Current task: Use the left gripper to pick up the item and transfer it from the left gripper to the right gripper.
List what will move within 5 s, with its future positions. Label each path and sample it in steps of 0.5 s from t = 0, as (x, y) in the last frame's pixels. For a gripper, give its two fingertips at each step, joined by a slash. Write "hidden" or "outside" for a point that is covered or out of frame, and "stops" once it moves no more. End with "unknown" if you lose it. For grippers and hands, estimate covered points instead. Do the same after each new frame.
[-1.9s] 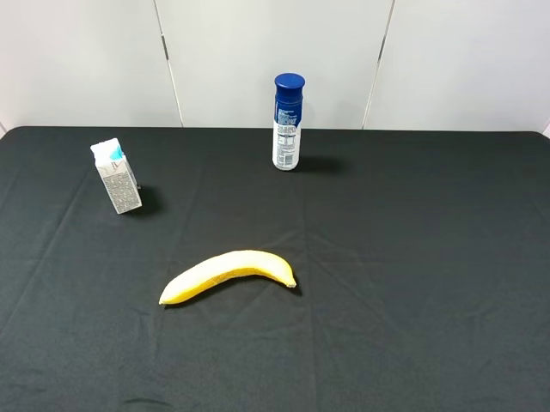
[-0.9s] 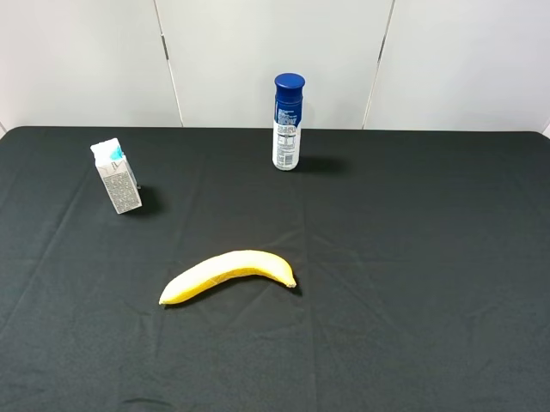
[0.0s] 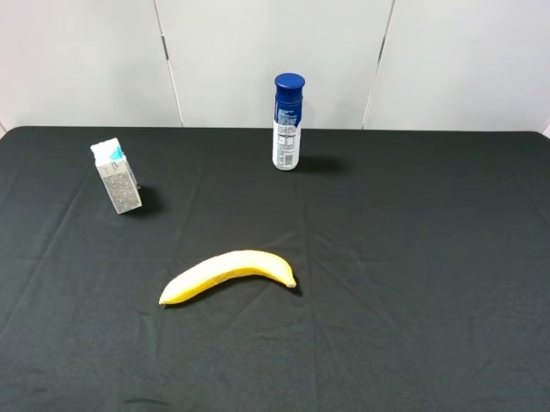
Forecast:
white and blue milk carton: (116, 176) (116, 176) (116, 176) (116, 176) (116, 176) (116, 176) (119, 176) (112, 159) (105, 142) (107, 122) (139, 108)
left gripper: outside (0, 163)/(3, 133) (0, 152)/(74, 129) (40, 164)/(111, 142) (79, 176)/(148, 156) (90, 185)/(154, 165) (105, 176)/(136, 169) (96, 158)/(129, 151) (87, 140)/(122, 134) (87, 116)/(125, 110) (116, 95)/(157, 90)

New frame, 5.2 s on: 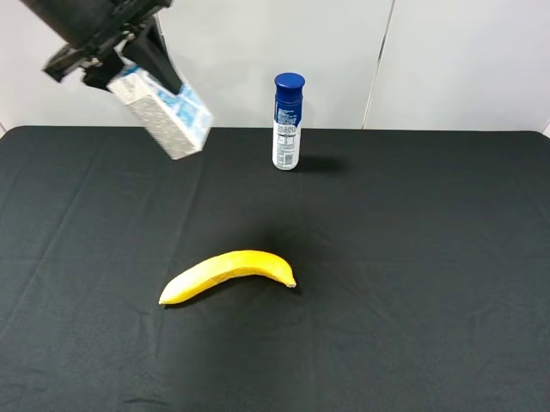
white and blue milk carton: (161, 110) (214, 150) (266, 191) (293, 190) (299, 177) (313, 152) (323, 137) (325, 134) (324, 137) stops
left gripper: (138, 96)/(178, 91) (193, 137)/(229, 137) (247, 179)/(279, 183) (274, 178)/(305, 182) (280, 167)/(312, 168) (293, 146)/(326, 141) (302, 130)/(335, 121) (304, 126)/(338, 116) (304, 129)/(339, 120) (303, 132)/(337, 124) (291, 135)/(328, 117)
right gripper: outside outside outside outside outside (401, 202)/(455, 119) (342, 184)/(392, 100) (309, 184)/(356, 101) (297, 188)/(337, 112) (300, 183)/(332, 119) (299, 185)/(330, 123)

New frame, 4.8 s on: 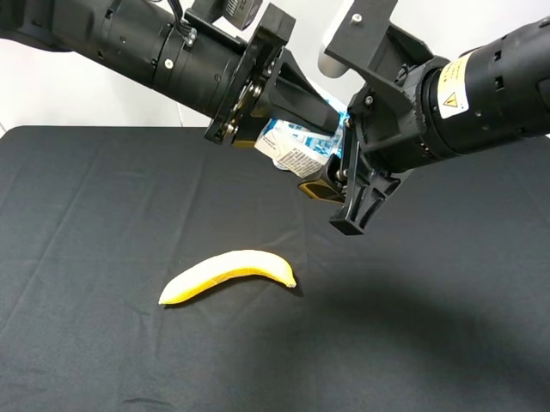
white and blue milk carton: (321, 140) (321, 140) (321, 140) (321, 140) (321, 140) (322, 139) (322, 138) (323, 137) (341, 158) (412, 160) (432, 177)
left gripper: (302, 134)/(336, 126) (279, 136)/(320, 108) (256, 137)/(304, 89) (115, 101)/(169, 80) outside outside outside outside outside outside outside
right gripper: (299, 185)/(330, 123) (299, 185)/(330, 123) (299, 185)/(330, 123) (299, 185)/(330, 123) (298, 185)/(330, 123) (298, 184)/(331, 122) (297, 183)/(332, 122) (296, 182)/(334, 121) (315, 200)/(356, 144) (381, 192)/(428, 153) (402, 204)/(450, 175)

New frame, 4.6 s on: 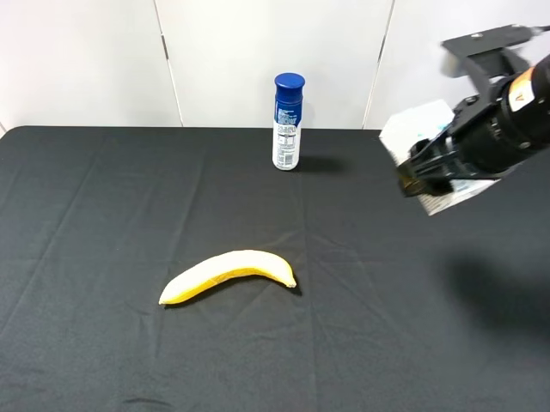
white and blue milk carton: (438, 157) (430, 184) (421, 211) (416, 223) (412, 230) (409, 234) stops
right gripper: (404, 185)/(454, 153) (402, 211)/(448, 183) (399, 237)/(442, 214) (395, 247)/(438, 226) (390, 253)/(434, 232) (393, 251)/(442, 229) (422, 221)/(488, 197) (468, 211)/(525, 184) (535, 227)/(548, 197) outside outside

